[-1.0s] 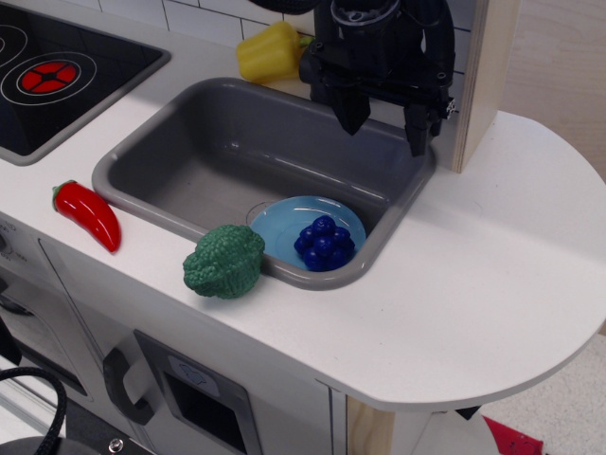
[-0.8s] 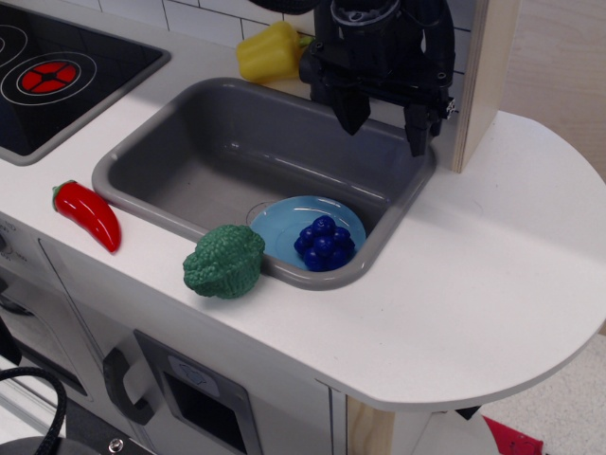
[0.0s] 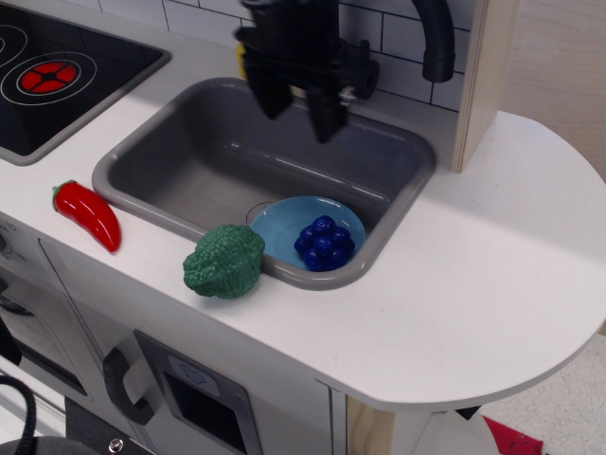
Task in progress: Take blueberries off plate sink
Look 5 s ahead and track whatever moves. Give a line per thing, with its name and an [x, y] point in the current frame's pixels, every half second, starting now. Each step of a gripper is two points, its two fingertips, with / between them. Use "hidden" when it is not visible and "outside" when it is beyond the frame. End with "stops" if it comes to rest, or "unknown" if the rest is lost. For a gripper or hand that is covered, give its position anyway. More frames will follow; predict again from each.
dark blue toy blueberry cluster: [325, 244] [325, 244] [325, 244] [325, 244] [325, 244] [319, 242] [315, 242] [310, 218] [276, 150] [237, 148] [225, 162]
black robot gripper: [273, 118]/[325, 141] [266, 152]/[318, 182] [296, 187]/[349, 223] [293, 199]/[347, 233] [286, 222]/[341, 256] [286, 229]/[340, 262] [286, 237]/[339, 266] [282, 215]/[334, 242] [250, 155]/[299, 173] [213, 149]/[258, 167] [196, 147]/[241, 167]

